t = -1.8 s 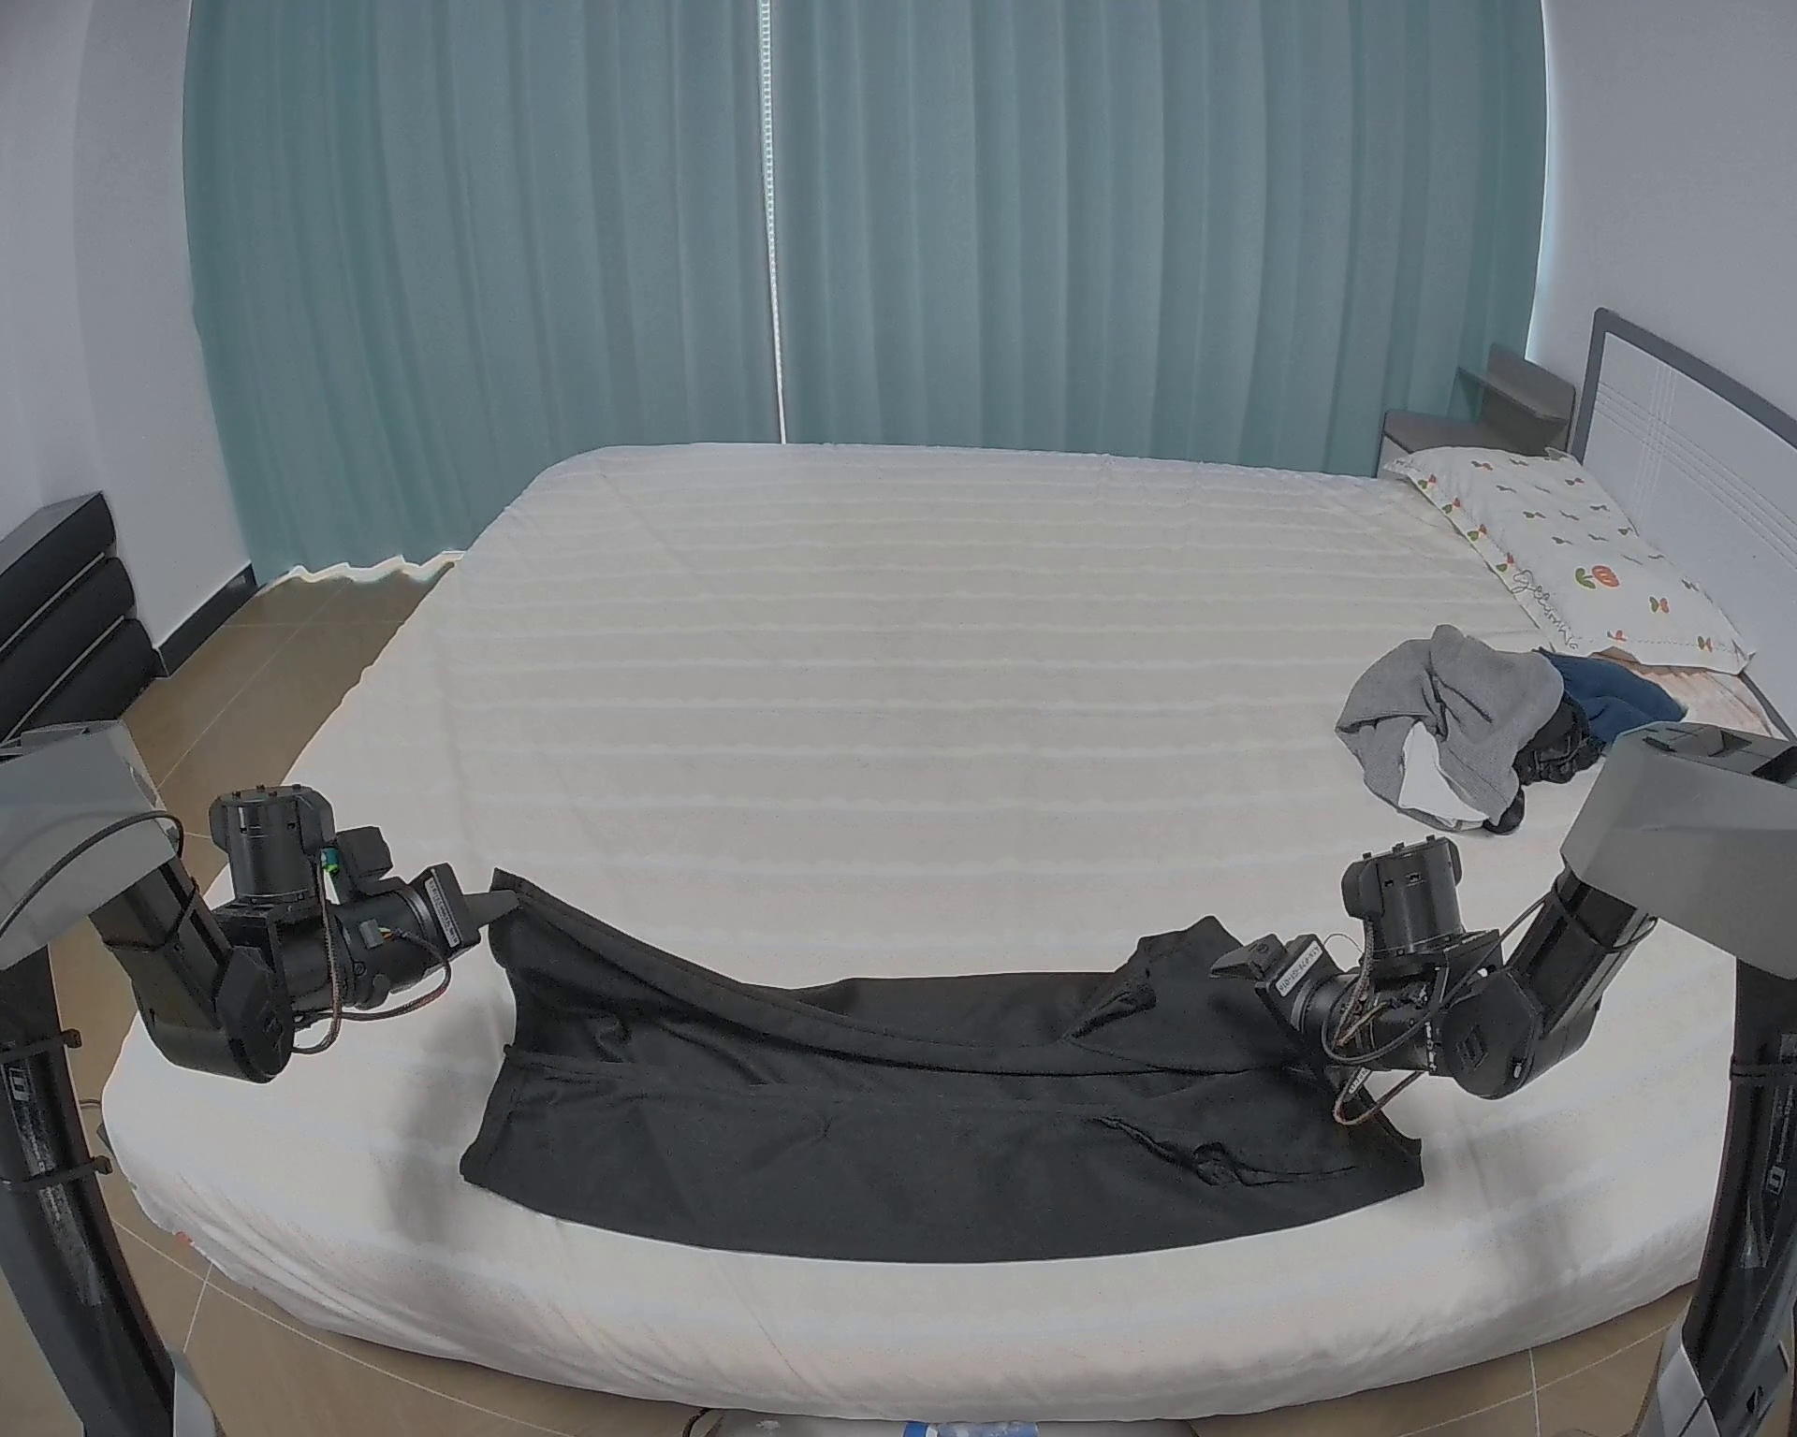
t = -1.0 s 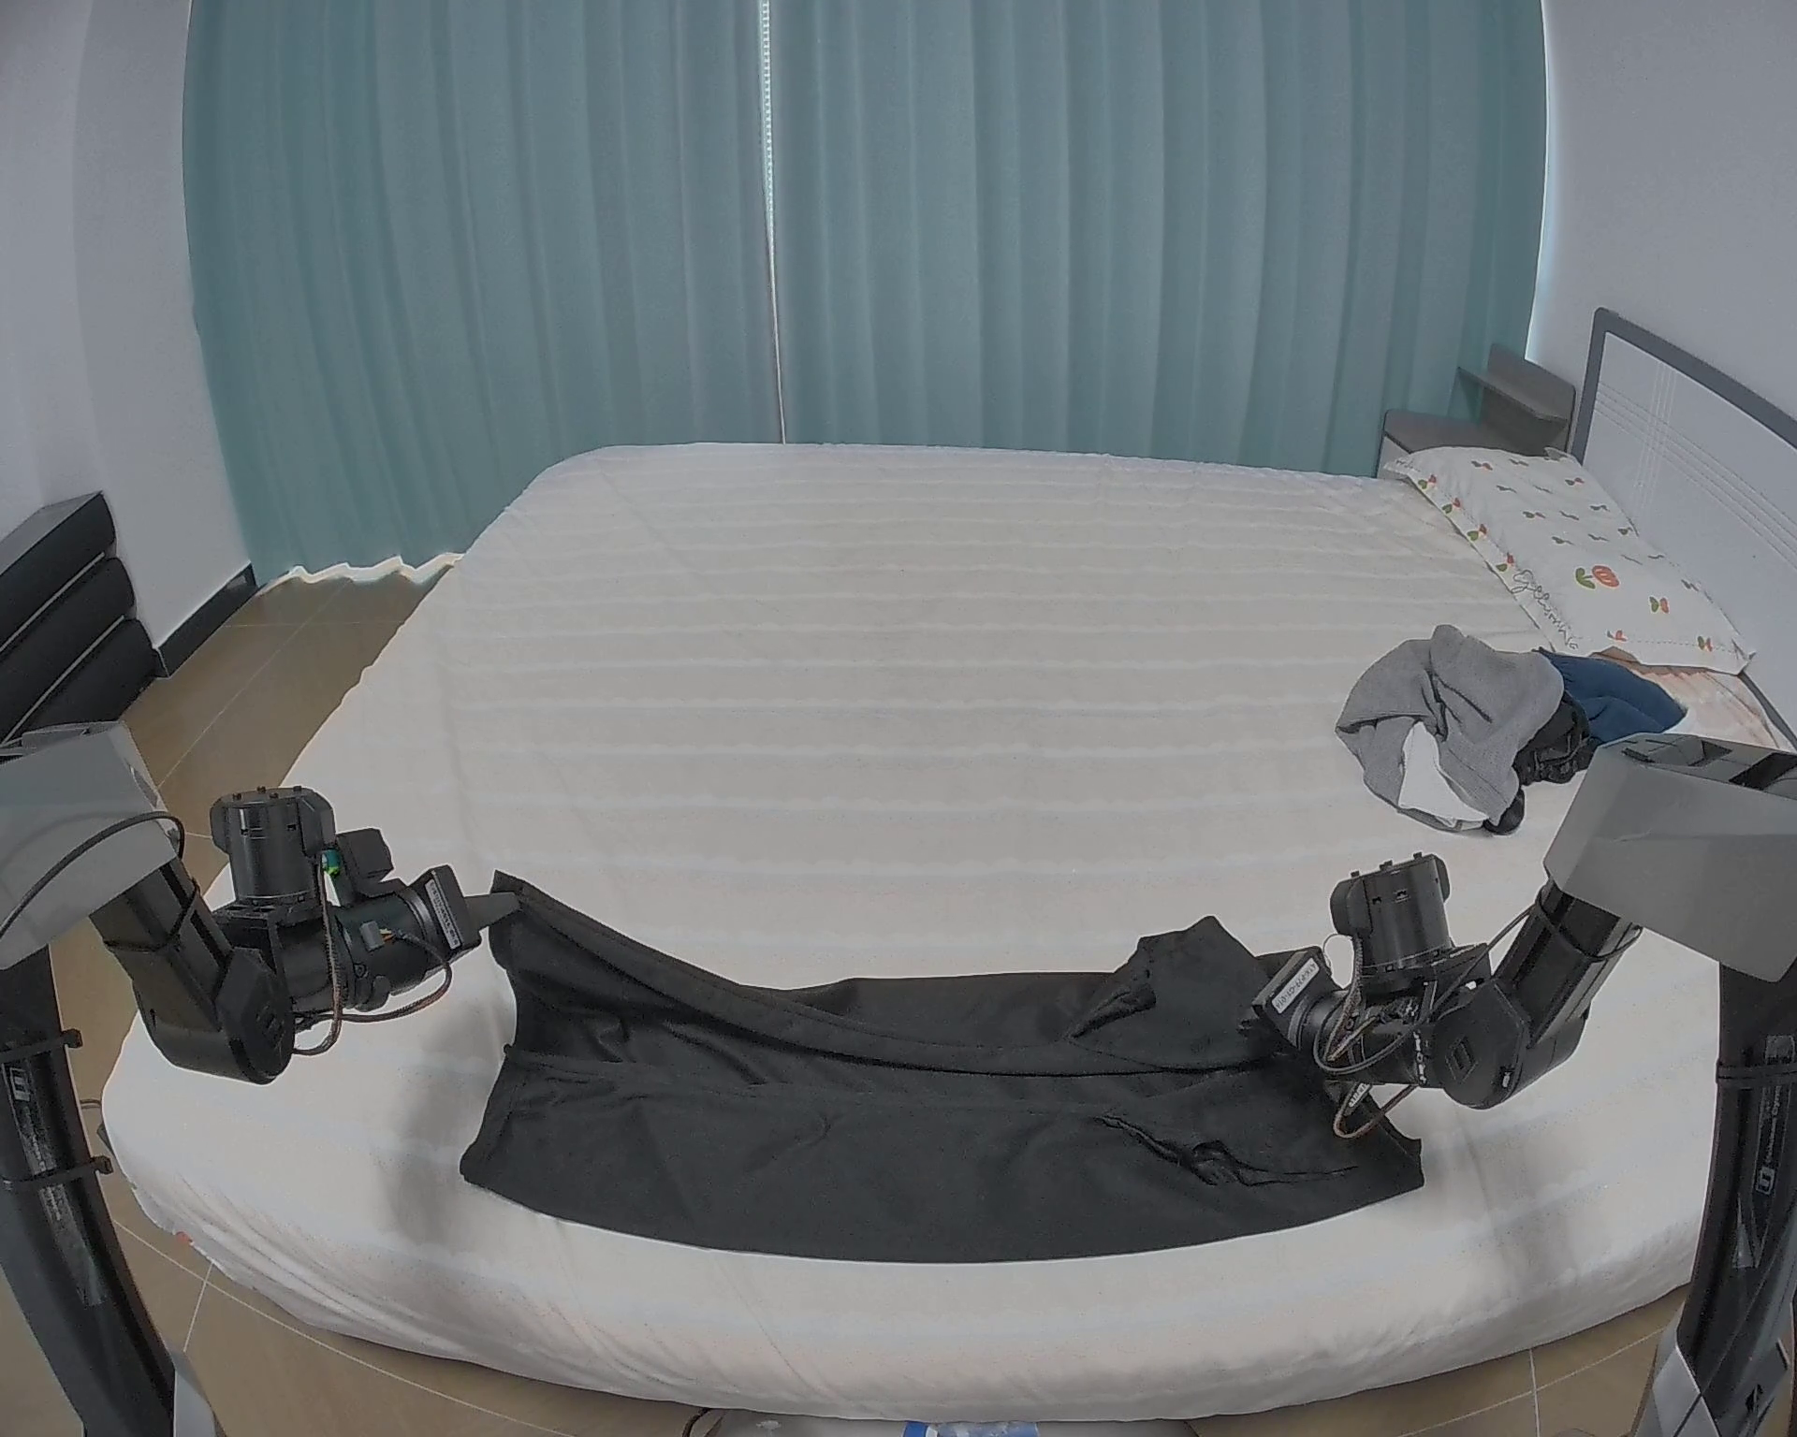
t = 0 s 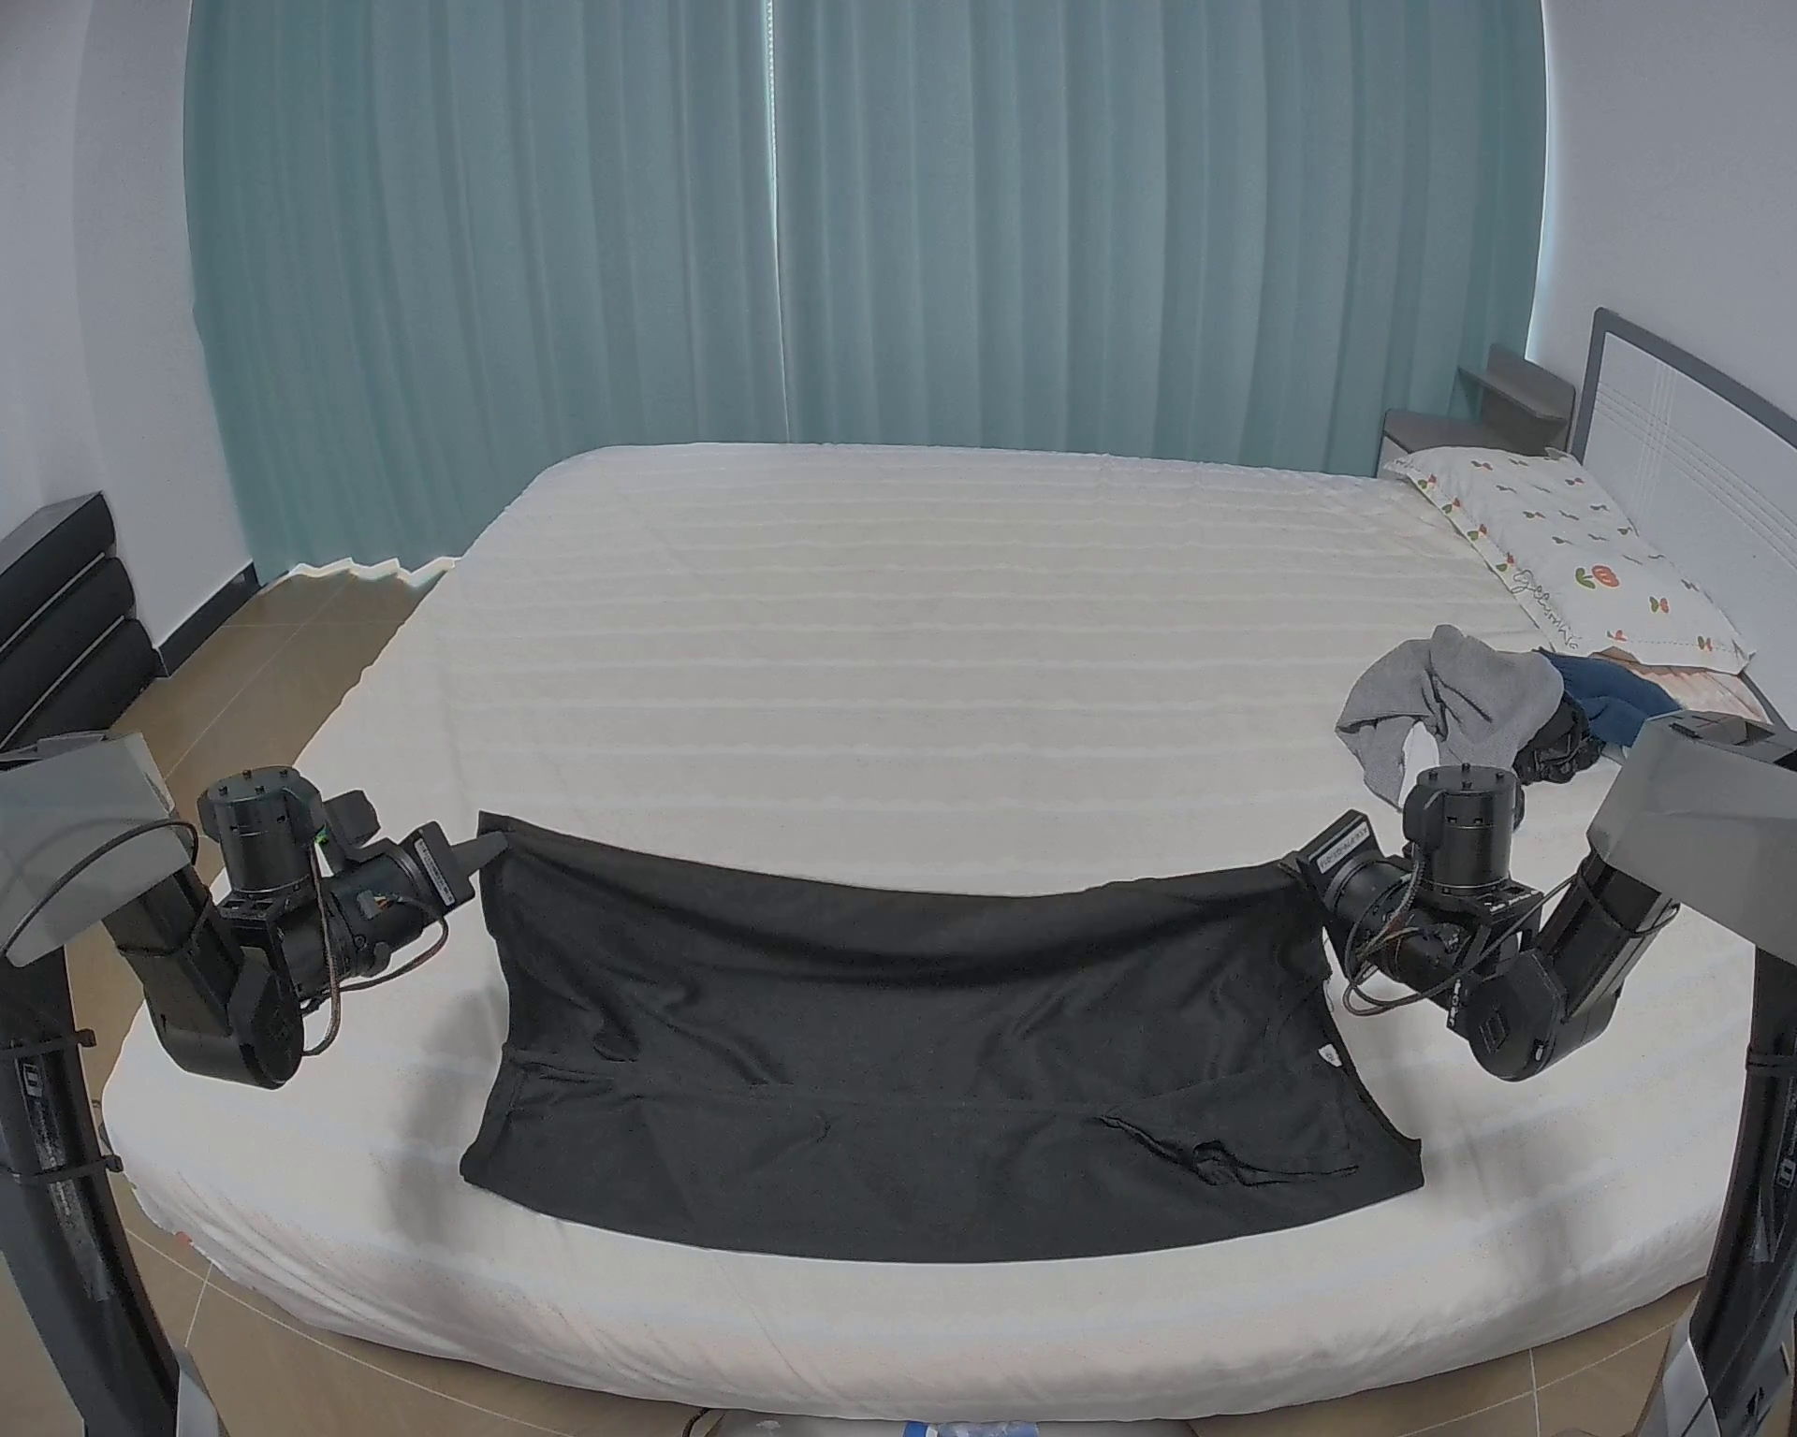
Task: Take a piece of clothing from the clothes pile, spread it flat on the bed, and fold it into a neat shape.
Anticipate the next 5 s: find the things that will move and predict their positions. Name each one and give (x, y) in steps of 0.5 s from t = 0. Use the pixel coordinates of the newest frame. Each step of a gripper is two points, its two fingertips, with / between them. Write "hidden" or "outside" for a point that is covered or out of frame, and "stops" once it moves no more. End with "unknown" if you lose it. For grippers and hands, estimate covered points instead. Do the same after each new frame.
black garment: (927, 1058) (927, 1078) (934, 1093) (942, 1108) stops
robot's left gripper: (496, 846)/(500, 844) (501, 876)/(505, 873) (495, 981)/(500, 981) (489, 1034)/(514, 1038) (440, 1003)/(523, 1005) (505, 942)/(575, 879) (527, 1037)/(622, 998) (498, 971)/(591, 919) (504, 992)/(589, 934) (507, 1011)/(594, 959) (524, 982)/(529, 979)
robot's right gripper: (1296, 849)/(1299, 856) (1308, 922)/(1311, 927) (1302, 1007)/(1306, 1010) (1289, 1053)/(1295, 1059) (1283, 974)/(1356, 1045) (1312, 929)/(1377, 1009) stops

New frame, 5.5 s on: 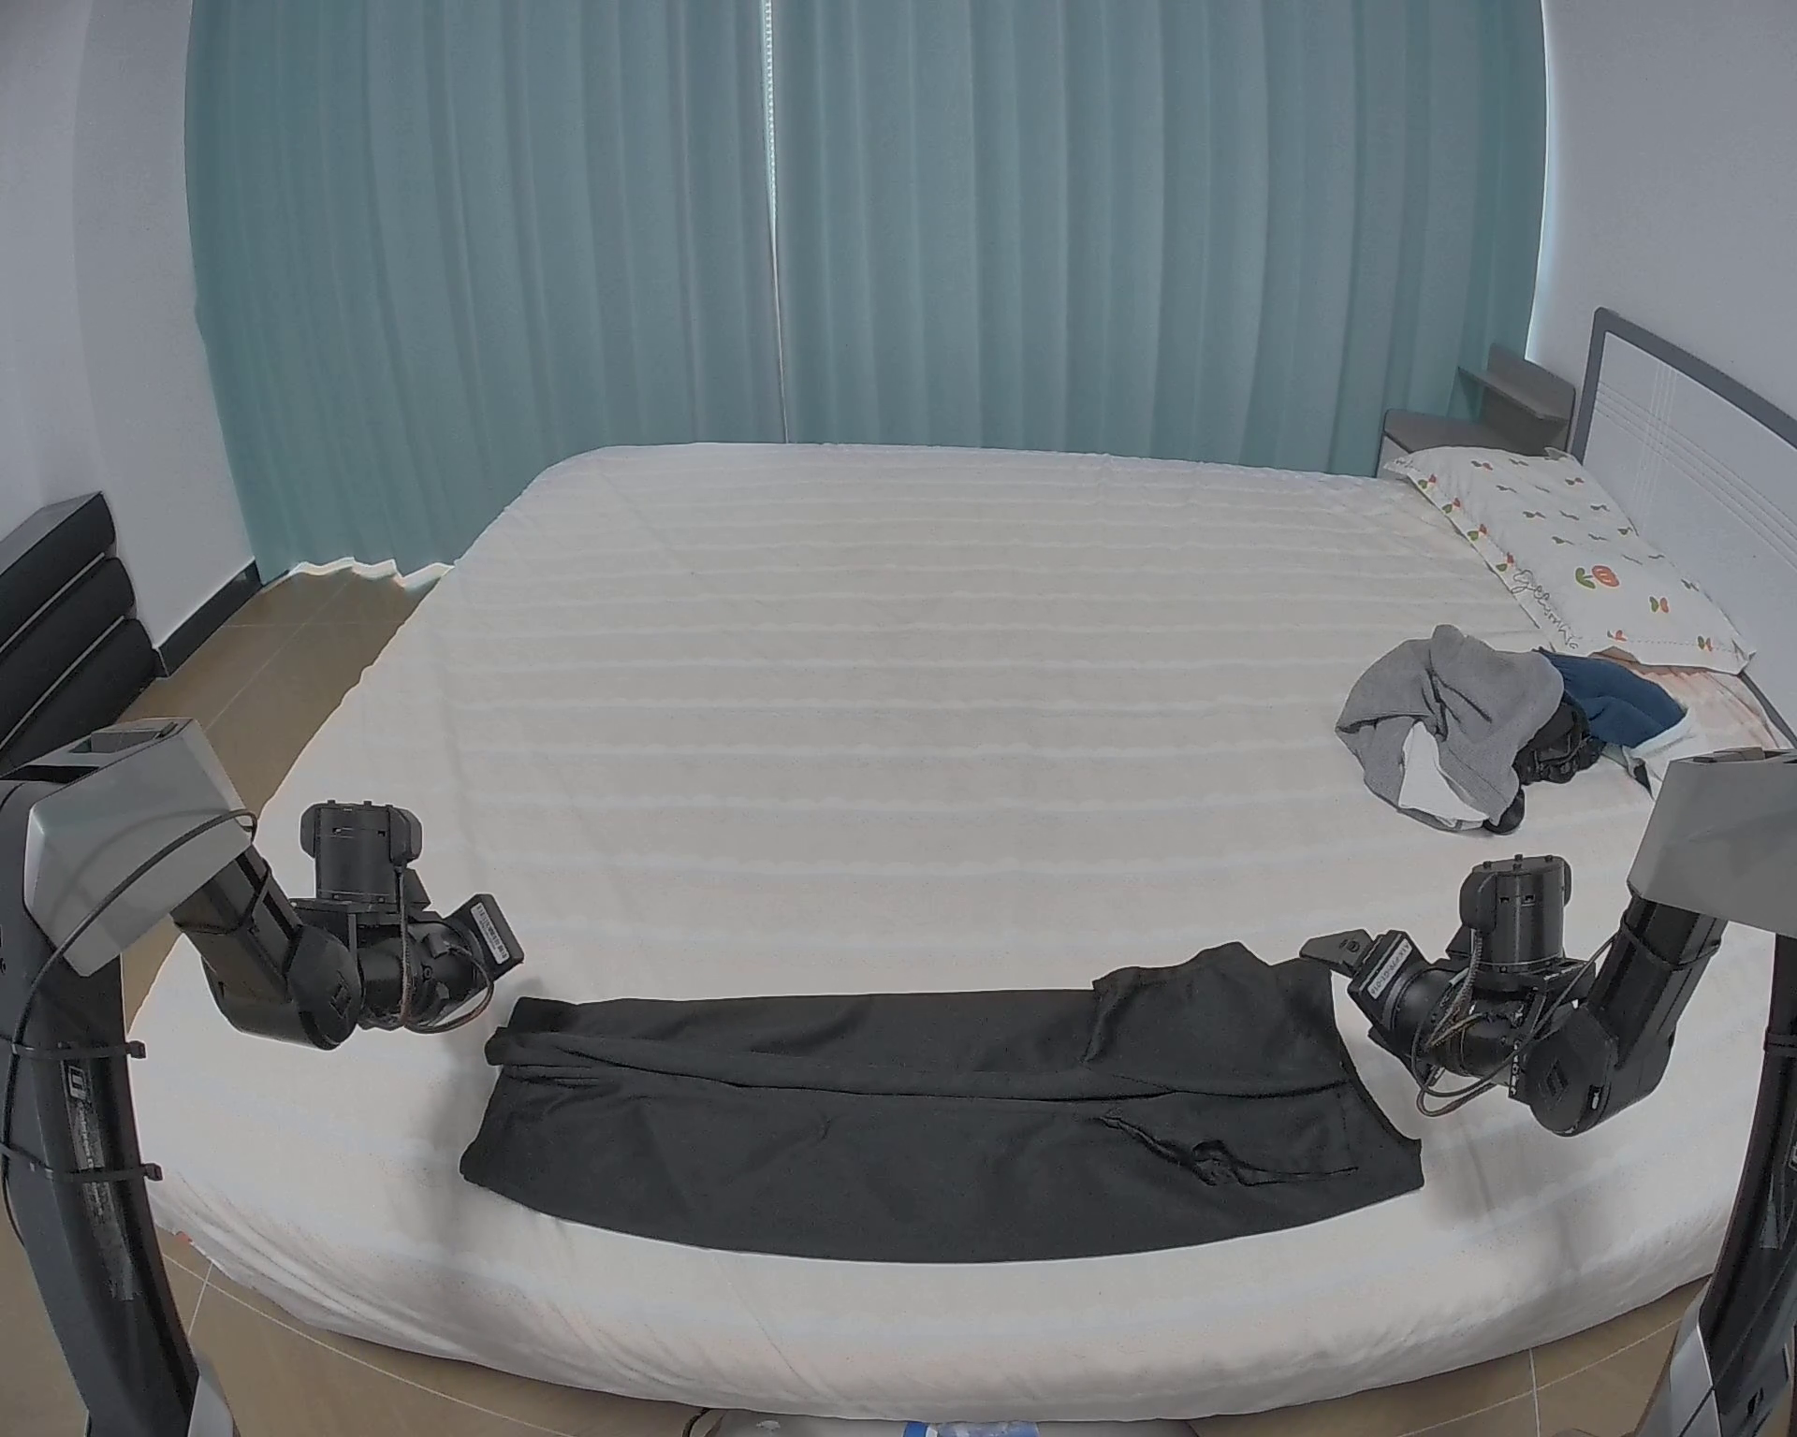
black garment: (943, 1111) (943, 1111) (943, 1111) (946, 1097) (949, 1100) (949, 1100) (949, 1100) (952, 1085) (955, 1067) (953, 1054) (941, 1050)
robot's left gripper: (510, 960)/(516, 955) (512, 1006)/(595, 953) (540, 1011)/(573, 997) (515, 952)/(521, 948) (506, 971)/(532, 952) (502, 992)/(578, 939) (524, 1030)/(608, 997) (552, 1029)/(561, 1026) (552, 1023)/(561, 1021) (574, 1000)/(582, 996) (608, 968)/(618, 963)

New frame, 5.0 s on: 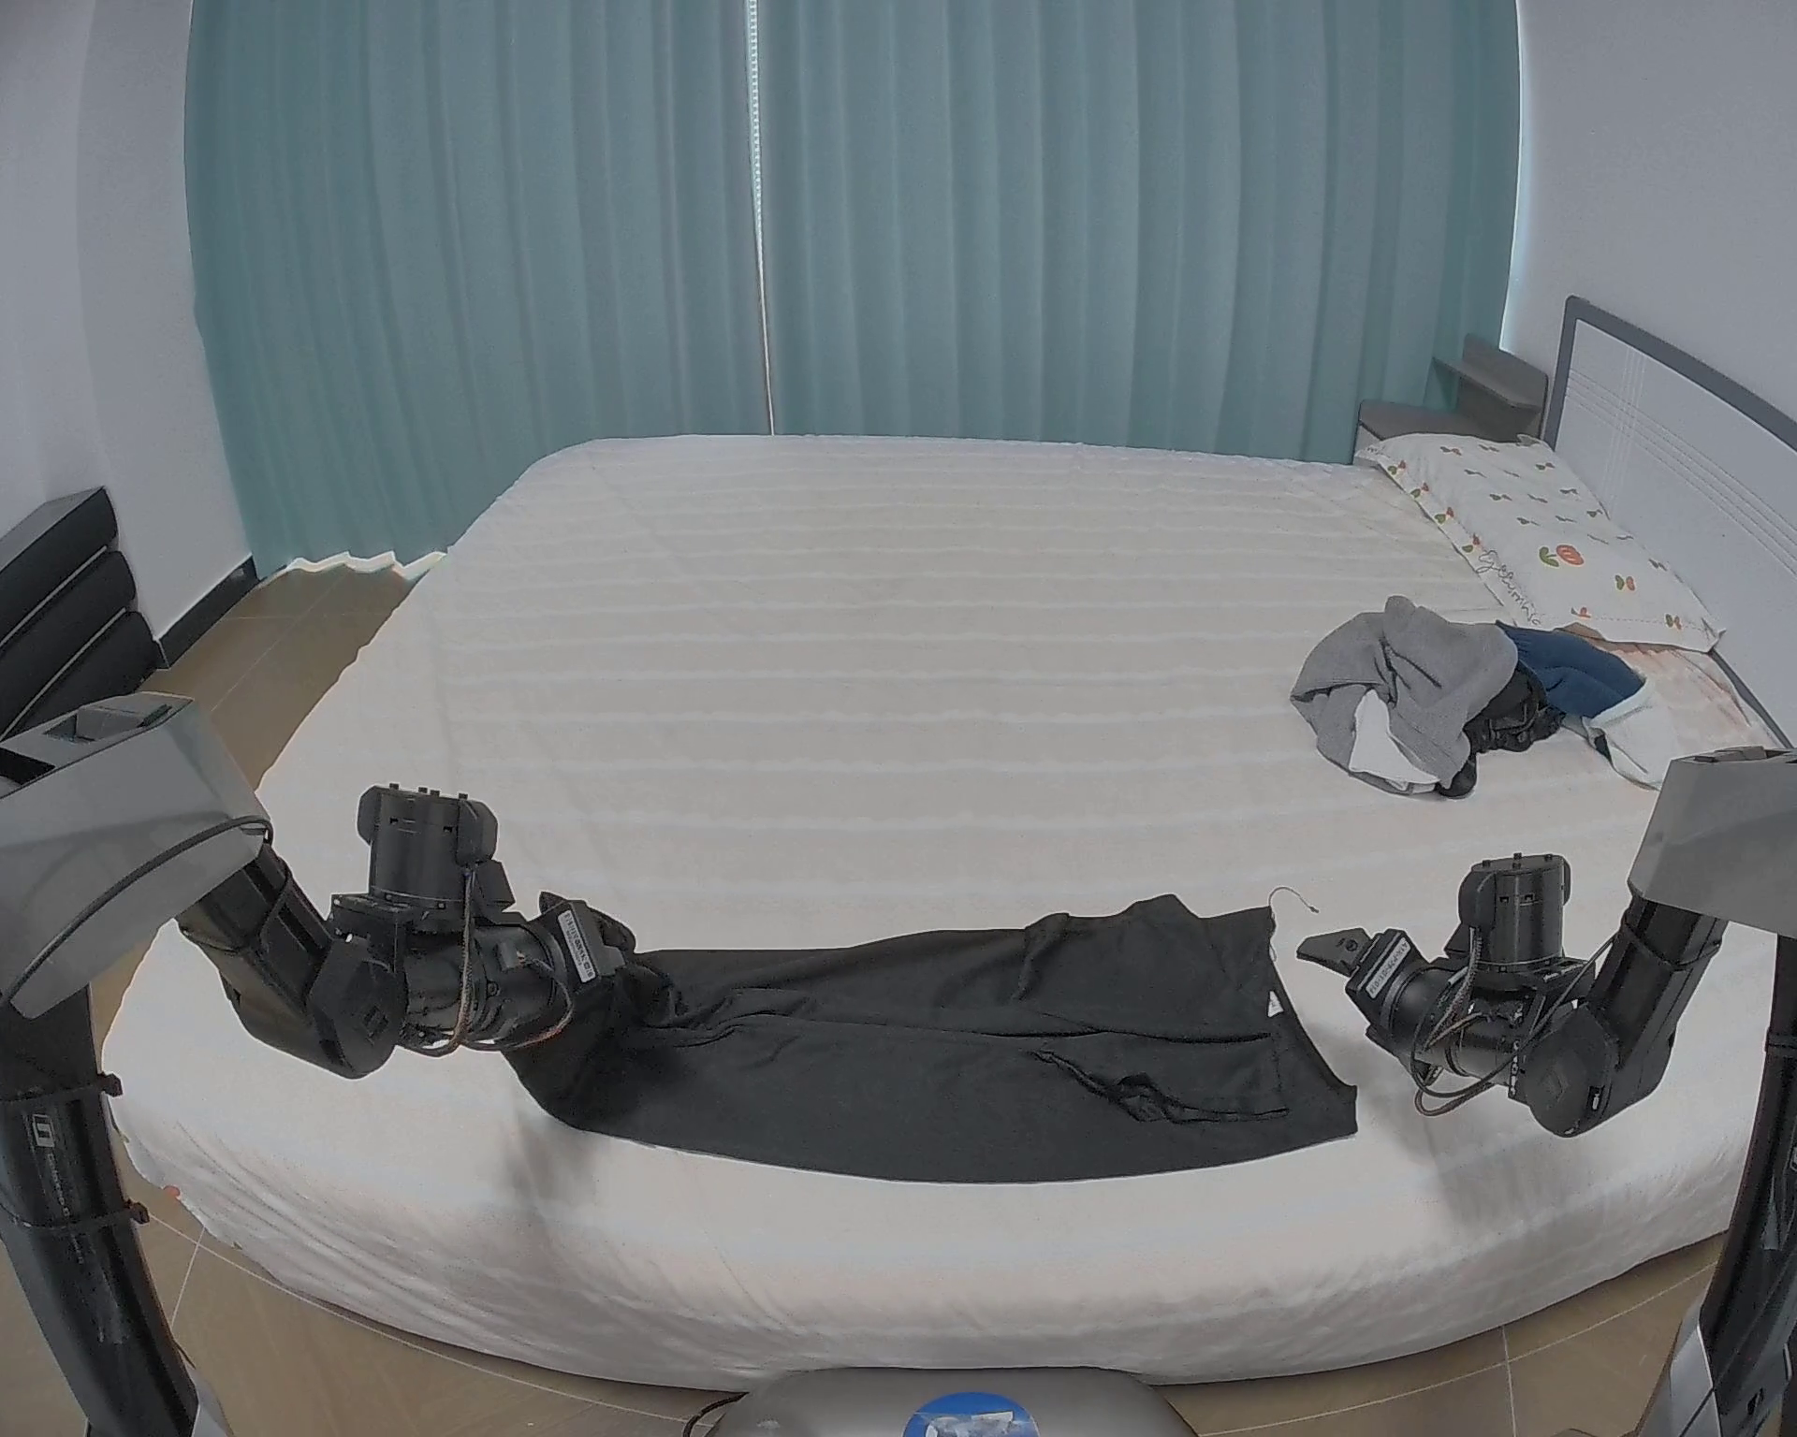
black garment: (941, 1050) (907, 1052) (831, 1052) (781, 1066) (781, 1078) (784, 1051) (800, 1031) (879, 1032) (993, 1033) (1036, 1047) (1031, 1052)
robot's left gripper: (608, 968)/(618, 963) (737, 953)/(748, 948) (888, 952)/(900, 947) (908, 988)/(961, 962) (813, 992)/(932, 917) (638, 988)/(713, 875) (599, 970)/(644, 843) (545, 968)/(586, 848) (542, 983)/(590, 868) stops
robot's right gripper: (1312, 937)/(1376, 1017) (1311, 939)/(1375, 1019) (1309, 941)/(1373, 1021) (1306, 944)/(1371, 1023) (1303, 948)/(1368, 1027) (1268, 955)/(1337, 1032) (1226, 960)/(1301, 1034) (1149, 959)/(1231, 1028) (1116, 1027)/(1206, 1079) (1187, 1010)/(1273, 1066) (1176, 1027)/(1265, 1079)

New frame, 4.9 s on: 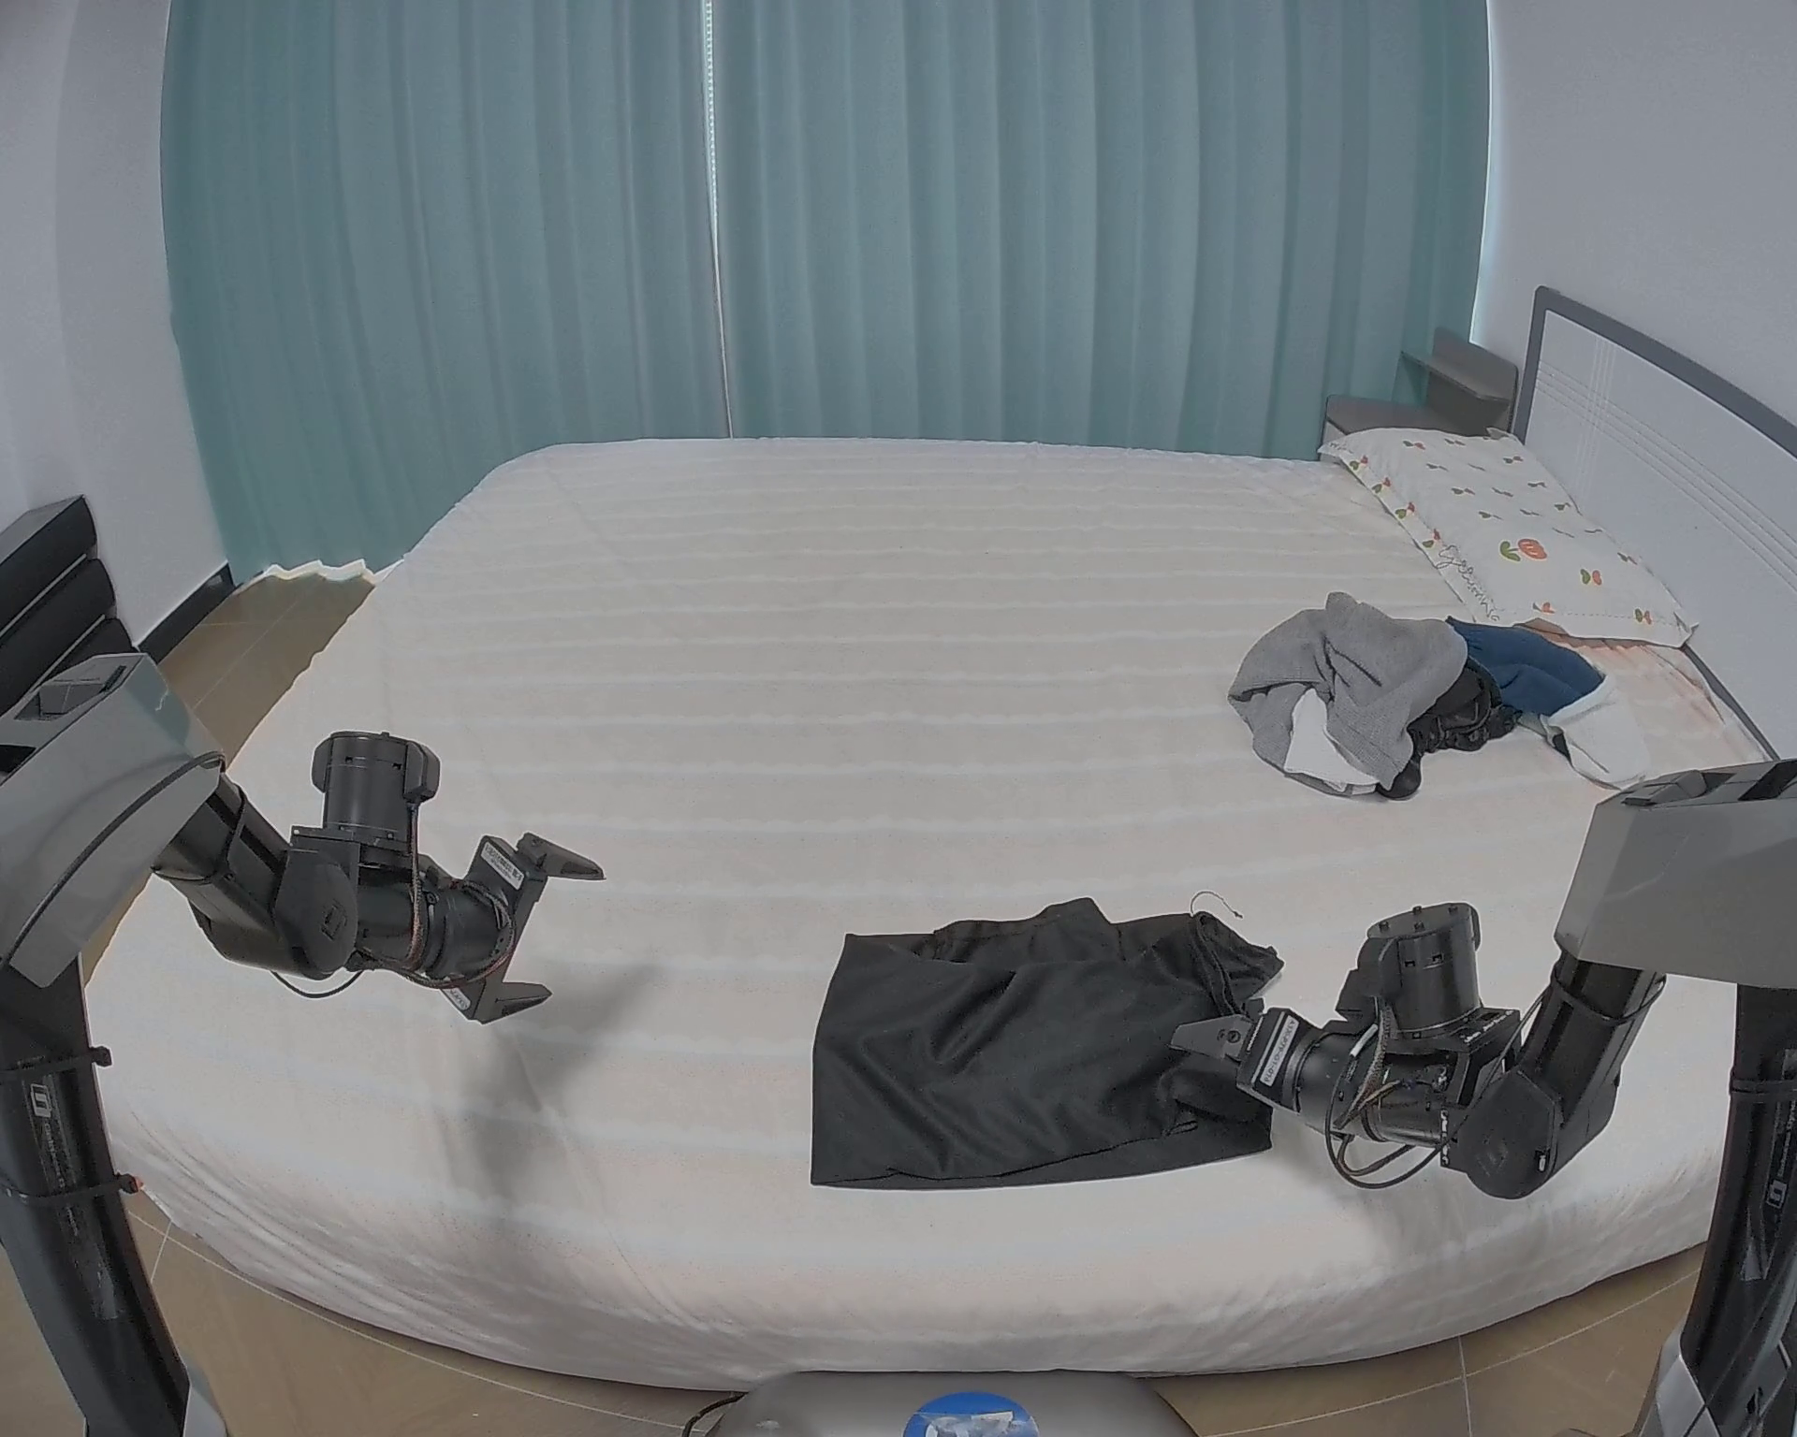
black garment: (1036, 1050) (1010, 1059) (988, 1067) (991, 1067) (1002, 1069) (1005, 1069) (1005, 1069) (1012, 1066) (1022, 1062) stops
robot's right gripper: (1183, 1024)/(1270, 1076) (1173, 1036)/(1263, 1086) (1140, 1057)/(1235, 1102) (1183, 1105)/(1190, 1108) (1250, 1130)/(1256, 1131) (1222, 1113)/(1326, 1121) (1200, 946)/(1281, 1009) (1171, 933)/(1240, 996) (1230, 936)/(1234, 940) (1254, 909)/(1257, 914) (1221, 937)/(1286, 1004)

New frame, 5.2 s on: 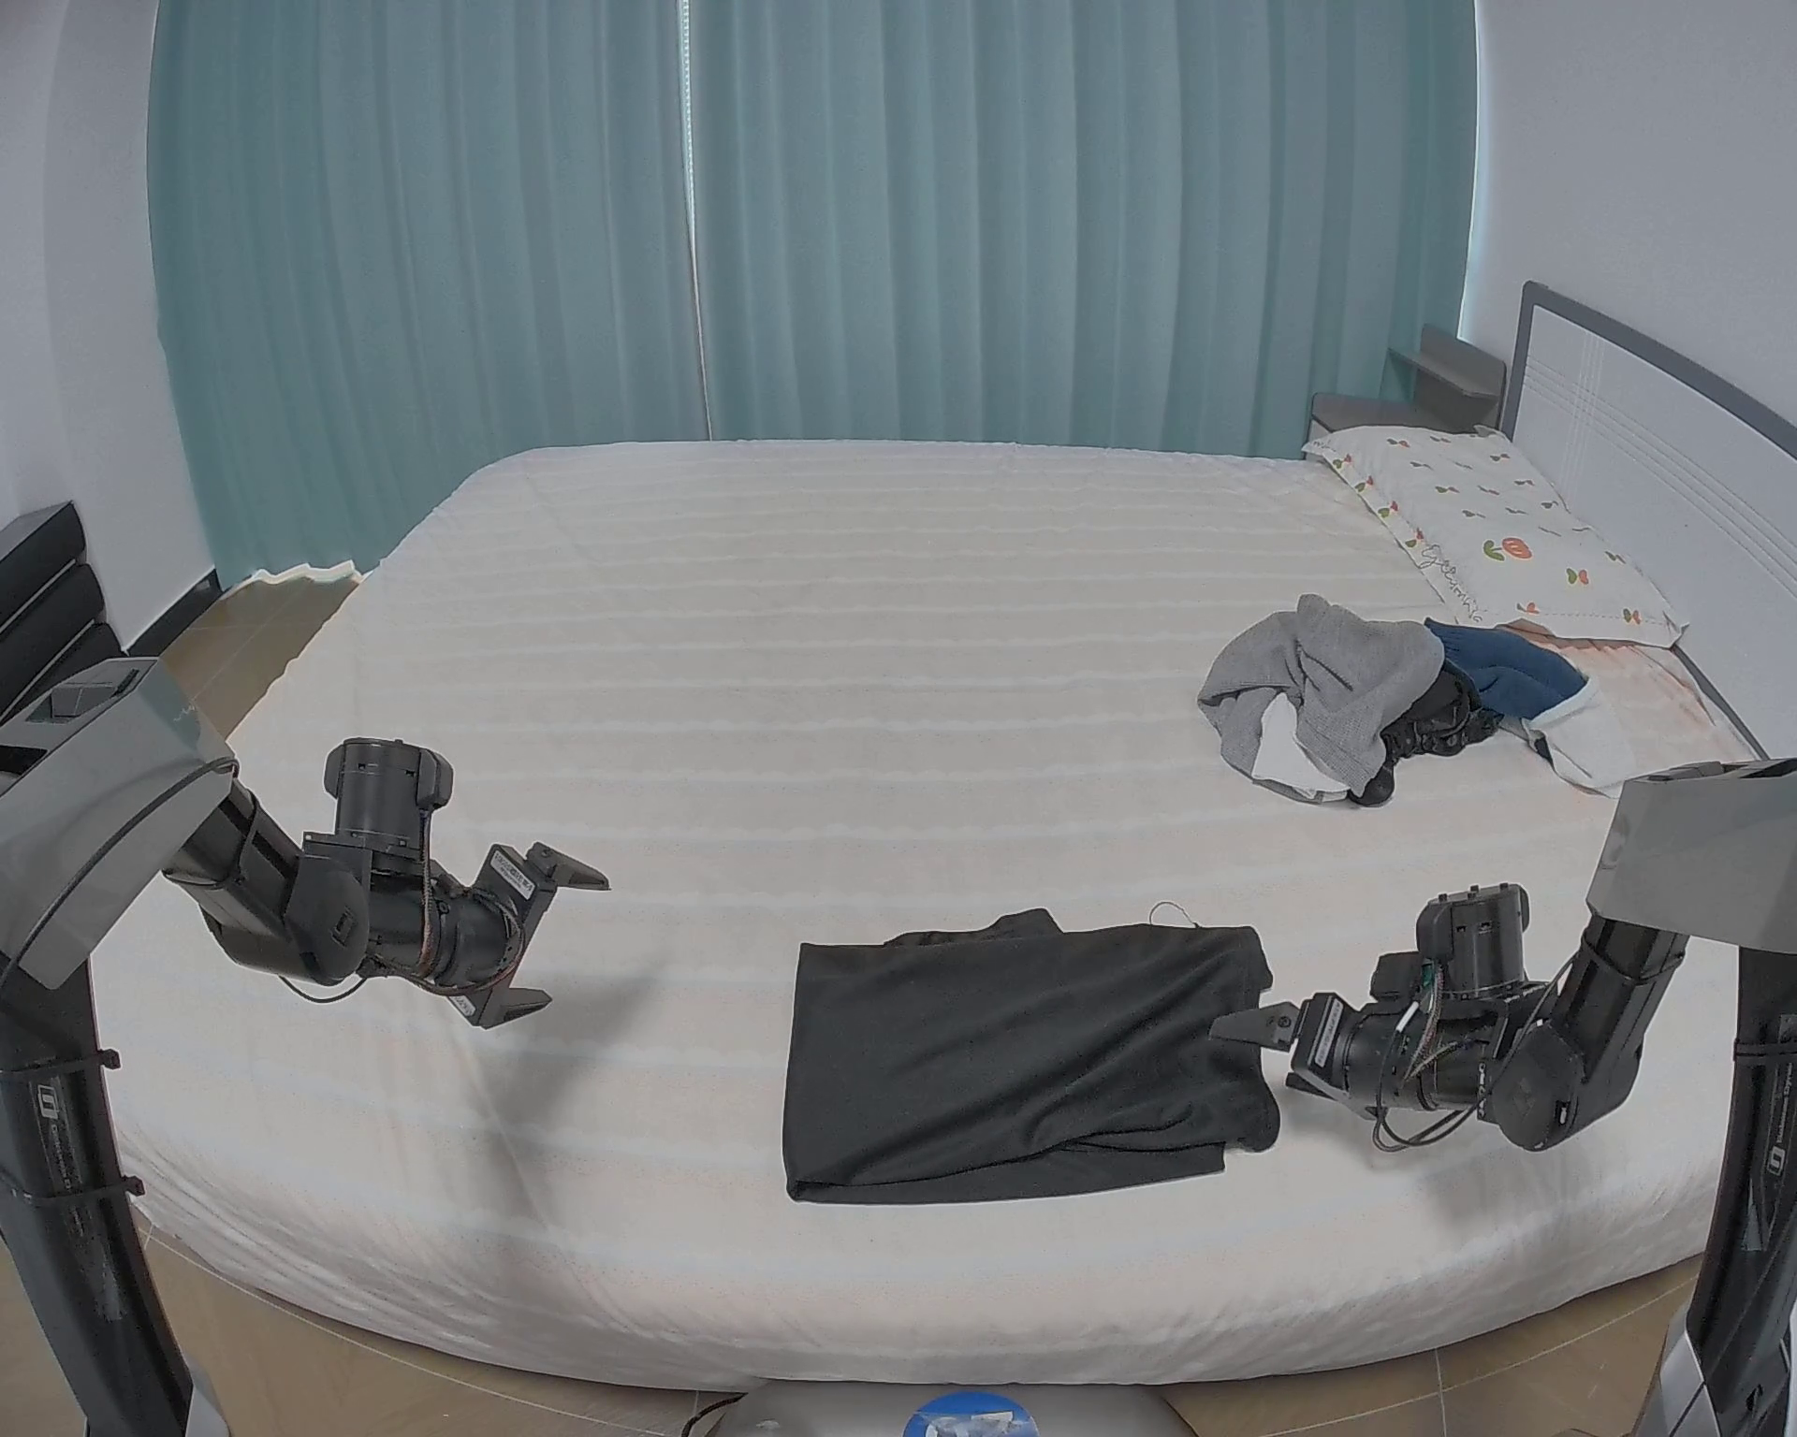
black garment: (1028, 1061) (1028, 1061) (1034, 1062) (1039, 1063) (1042, 1064) (1033, 1064) (969, 1067) (927, 1072) stops
robot's left gripper: (549, 997)/(604, 888) (549, 997)/(604, 888) (549, 997)/(604, 888) (549, 997)/(604, 888) (549, 997)/(604, 888) (552, 991)/(607, 882) (586, 997)/(647, 888) (605, 1004)/(696, 929) (679, 990)/(771, 924) (691, 956)/(705, 945) (682, 959)/(687, 954)
robot's right gripper: (1217, 1015)/(1290, 1065) (1223, 1095)/(1273, 1115) (1281, 1122)/(1286, 1123) (1305, 1130)/(1310, 1130) (1311, 1137)/(1323, 1138) (1271, 1019)/(1347, 1071) (1264, 946)/(1323, 1023) (1230, 946)/(1285, 1024) (1217, 960)/(1275, 1036) (1193, 943)/(1256, 1017) (1137, 910)/(1208, 979)

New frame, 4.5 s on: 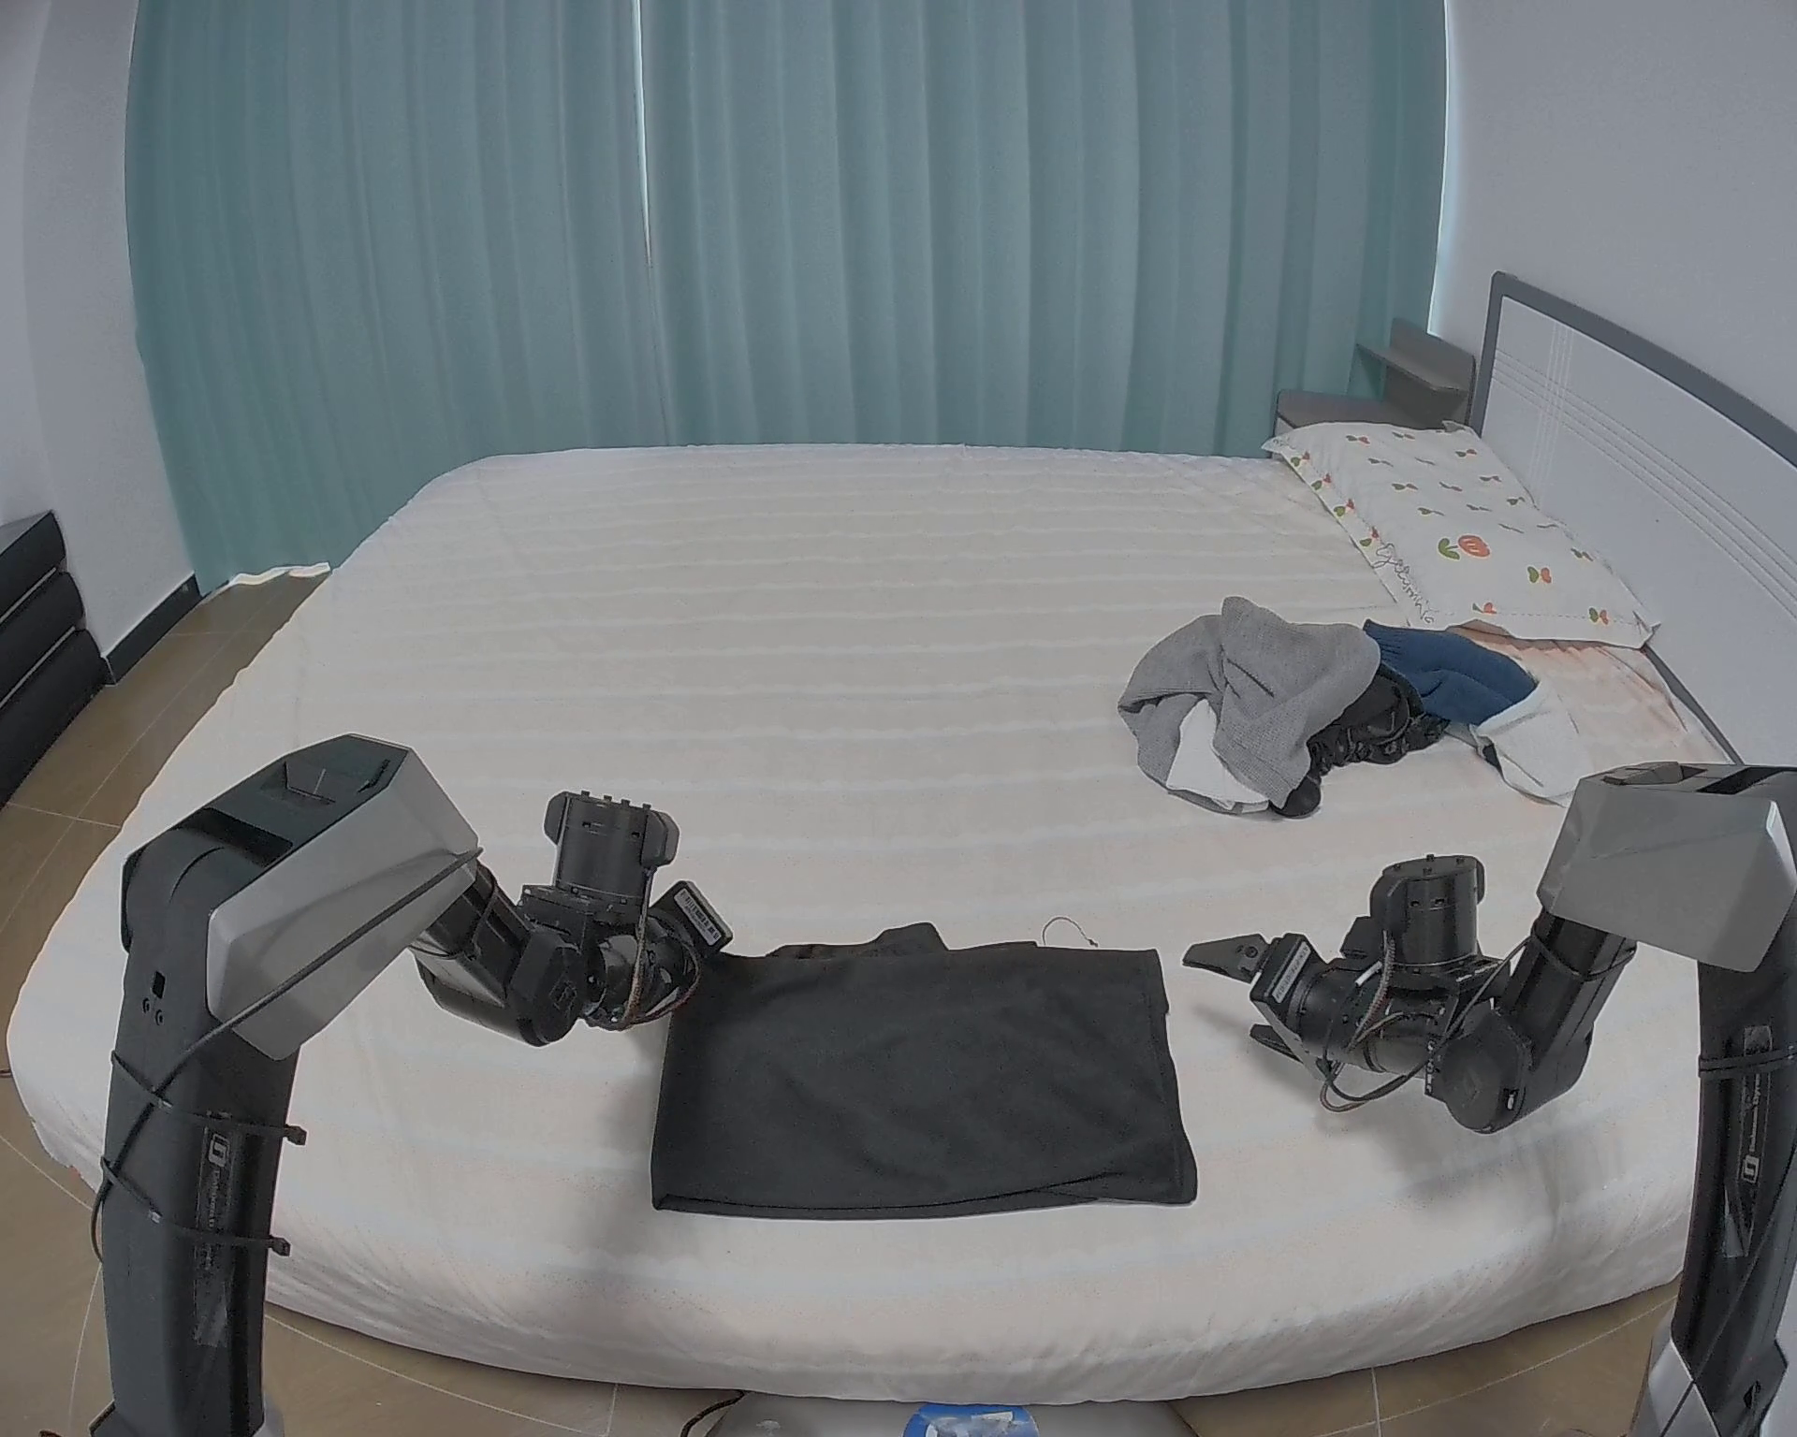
robot's left gripper: (691, 956)/(705, 945) (682, 959)/(687, 954) (682, 953)/(687, 948) (683, 958)/(689, 953) (681, 956)/(686, 951) (661, 975)/(707, 936) (641, 992)/(718, 908) (623, 1026)/(708, 951) stops
robot's right gripper: (1193, 943)/(1256, 1017) (1137, 910)/(1208, 979) (1093, 909)/(1169, 972) (1141, 923)/(1146, 926) (1148, 901)/(1152, 905) (1116, 876)/(1183, 928) (1160, 983)/(1242, 1043) (1143, 1099)/(1228, 1140) (1111, 1110)/(1201, 1141) (1160, 1142)/(1165, 1143) (1174, 1144)/(1179, 1146)

